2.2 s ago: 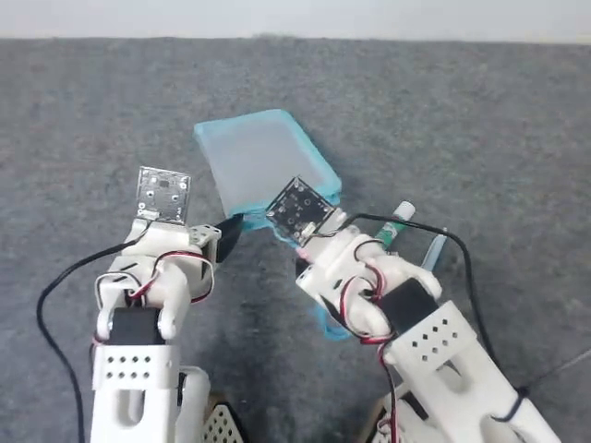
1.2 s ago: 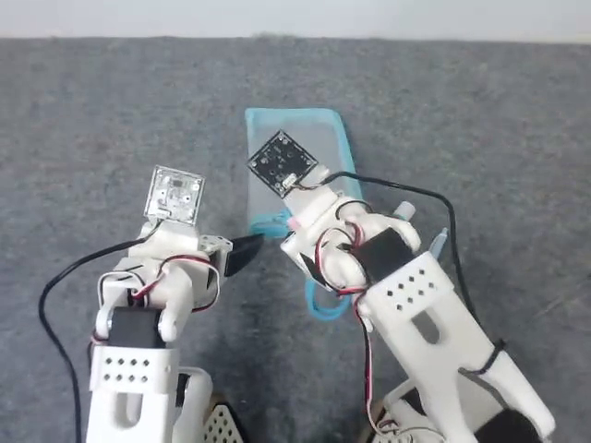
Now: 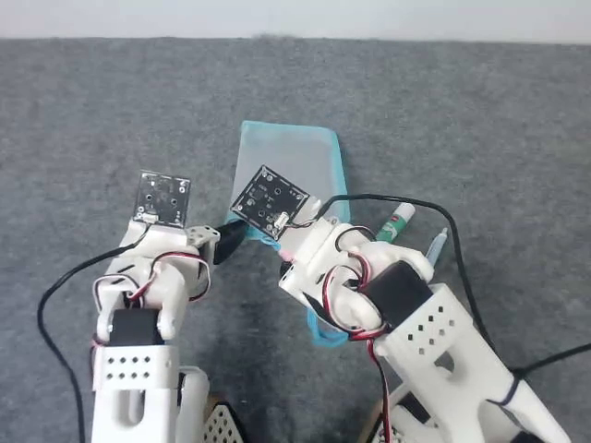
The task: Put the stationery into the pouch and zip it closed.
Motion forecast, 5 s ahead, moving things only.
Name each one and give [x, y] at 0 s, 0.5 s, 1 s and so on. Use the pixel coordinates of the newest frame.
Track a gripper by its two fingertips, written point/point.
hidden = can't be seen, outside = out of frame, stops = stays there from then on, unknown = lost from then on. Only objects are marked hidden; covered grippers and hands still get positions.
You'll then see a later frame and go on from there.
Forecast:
blue-trimmed mesh zipper pouch: [290, 181] [302, 195] [291, 197] [253, 185] [236, 183] [221, 182] [206, 179] [206, 179] [206, 179] [207, 179] [218, 178]
light blue pen: [422, 281] [422, 281] [422, 281] [422, 281] [422, 281] [422, 281] [422, 281] [427, 270] [438, 243] [435, 239] [433, 239]
left gripper: [177, 219]/[248, 221] [183, 219]/[239, 223] [188, 219]/[218, 223] [176, 218]/[186, 218] [166, 218]/[174, 219] [154, 218]/[162, 218] [143, 216]/[152, 216] [144, 215]/[152, 215] [144, 215]/[152, 215] [145, 215]/[153, 215] [157, 215]/[165, 215]
right gripper: [283, 257]/[290, 250] [287, 268]/[295, 261] [297, 270]/[305, 262] [320, 247]/[328, 239] [344, 232]/[357, 221] [366, 245]/[390, 231] [394, 257]/[428, 247] [411, 254]/[441, 250] [430, 234]/[449, 232] [430, 239]/[455, 234] [408, 245]/[442, 234]

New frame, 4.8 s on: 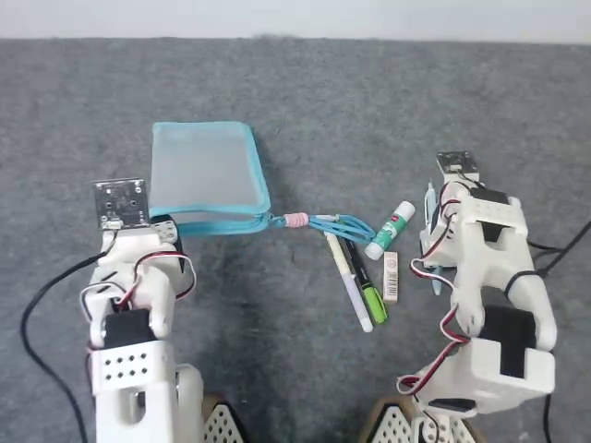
blue-trimmed mesh zipper pouch: [209, 179] [231, 177] [240, 176] [240, 176] [240, 176] [240, 176] [240, 176] [240, 176] [240, 176] [247, 175] [252, 179]
light blue pen: [433, 239] [433, 239] [433, 239] [433, 239] [430, 240] [427, 241] [379, 222] [314, 254] [285, 229] hidden [279, 208]
left gripper: [147, 215]/[155, 215] [171, 214]/[180, 214] [181, 214]/[189, 214] [181, 214]/[189, 214] [181, 214]/[189, 214] [181, 214]/[189, 214] [181, 214]/[189, 214] [181, 214]/[189, 214] [181, 214]/[189, 214] [201, 217]/[209, 218] [199, 219]/[208, 219]
right gripper: [428, 245]/[464, 238] [378, 245]/[411, 228] [374, 251]/[406, 232] [409, 253]/[444, 241] [420, 255]/[445, 248] [423, 252]/[436, 248] [386, 244]/[397, 238] [321, 269]/[329, 260] [290, 241]/[298, 233] [281, 199]/[292, 193] [281, 190]/[309, 175]

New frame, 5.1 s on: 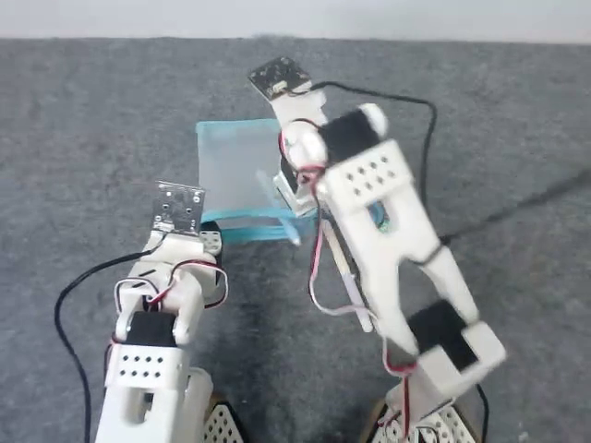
blue-trimmed mesh zipper pouch: [253, 180] [251, 183] [237, 182] stops
light blue pen: [279, 208] [276, 211] [261, 209] stops
left gripper: [198, 219]/[206, 220] [187, 219]/[196, 220] [172, 209]/[179, 213] stops
right gripper: [282, 190]/[313, 173] [319, 217]/[349, 197] [289, 271]/[316, 246] [324, 262]/[353, 240] [360, 253]/[390, 235] [395, 244]/[427, 230] outside outside outside outside outside

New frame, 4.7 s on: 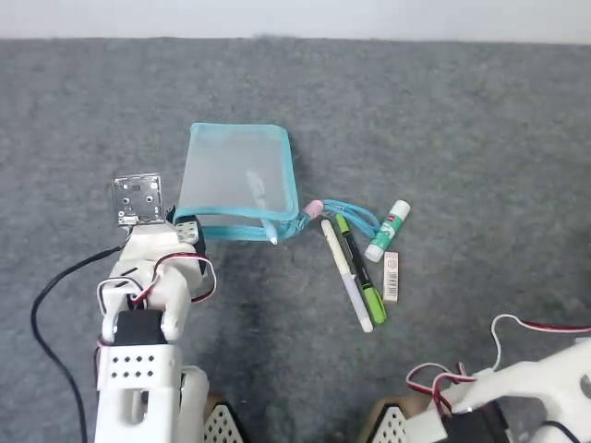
right gripper: outside outside outside outside outside outside [432, 247]/[469, 245] [379, 269]/[413, 256] [383, 273]/[405, 265] [384, 263]/[400, 257] [355, 256]/[369, 247]

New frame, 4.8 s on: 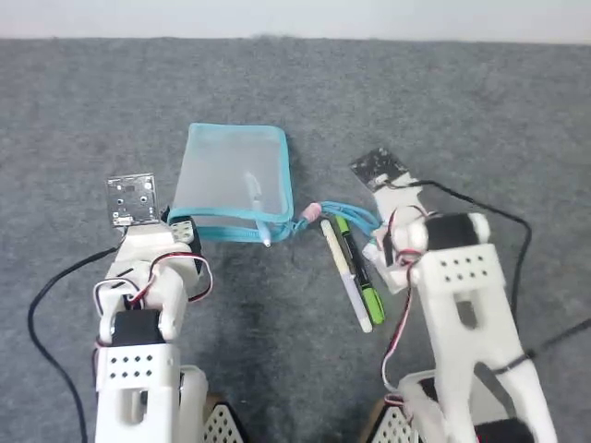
blue-trimmed mesh zipper pouch: [234, 184] [240, 182] [242, 180] [239, 177] [236, 174] [236, 174] [236, 174] [236, 174] [246, 175] [263, 176] [265, 177]
light blue pen: [258, 209] [267, 205] [272, 203] hidden hidden hidden hidden hidden hidden hidden hidden
pink eraser in barcode sleeve: hidden hidden [283, 267] [291, 249] [297, 234] [297, 228] [288, 233] [278, 240] [282, 233] [296, 216] [301, 213]
left gripper: [166, 209]/[174, 213] [175, 208]/[183, 213] [181, 208]/[188, 212] [181, 208]/[188, 212] [181, 208]/[188, 212] [181, 208]/[188, 212] [183, 208]/[190, 212] [185, 208]/[193, 212] [202, 211]/[210, 214] [229, 214]/[237, 218] [241, 217]/[248, 220]
right gripper: [384, 250]/[400, 242] [310, 265]/[323, 254] [269, 267]/[280, 254] [278, 249]/[289, 237] [285, 233]/[296, 222] [285, 227]/[296, 216] [276, 231]/[287, 220] [266, 238]/[277, 226] [270, 230]/[281, 219] [284, 212]/[296, 202] [289, 208]/[303, 200]

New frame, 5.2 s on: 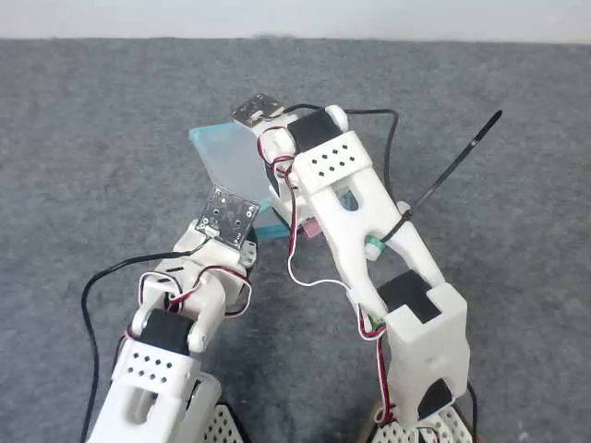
blue-trimmed mesh zipper pouch: [262, 177] [264, 179] [256, 177] [257, 172] [265, 171] [275, 171] [257, 182] [249, 182] stops
pink eraser in barcode sleeve: [301, 215] [306, 219] [300, 213] hidden hidden [240, 166] [221, 157] [215, 156] stops
green and white glue stick: [387, 231] [387, 231] [387, 231] [387, 231] [387, 231] [387, 231] [387, 231] [387, 231] [388, 234] [392, 235] [414, 219]
left gripper: [241, 217]/[248, 221] [244, 220]/[251, 223] [236, 218]/[244, 221] [236, 218]/[243, 221] [238, 218]/[245, 221] [240, 218]/[248, 221] [196, 219]/[204, 220] [185, 219]/[193, 220] stops
right gripper: [289, 210]/[303, 202] [294, 214]/[307, 206] [288, 209]/[302, 200] [270, 192]/[296, 173] [266, 198]/[295, 174] [267, 209]/[295, 182] [368, 209]/[405, 190] [377, 226]/[416, 219] [374, 232]/[411, 228] [382, 234]/[403, 234] [404, 218]/[423, 216]

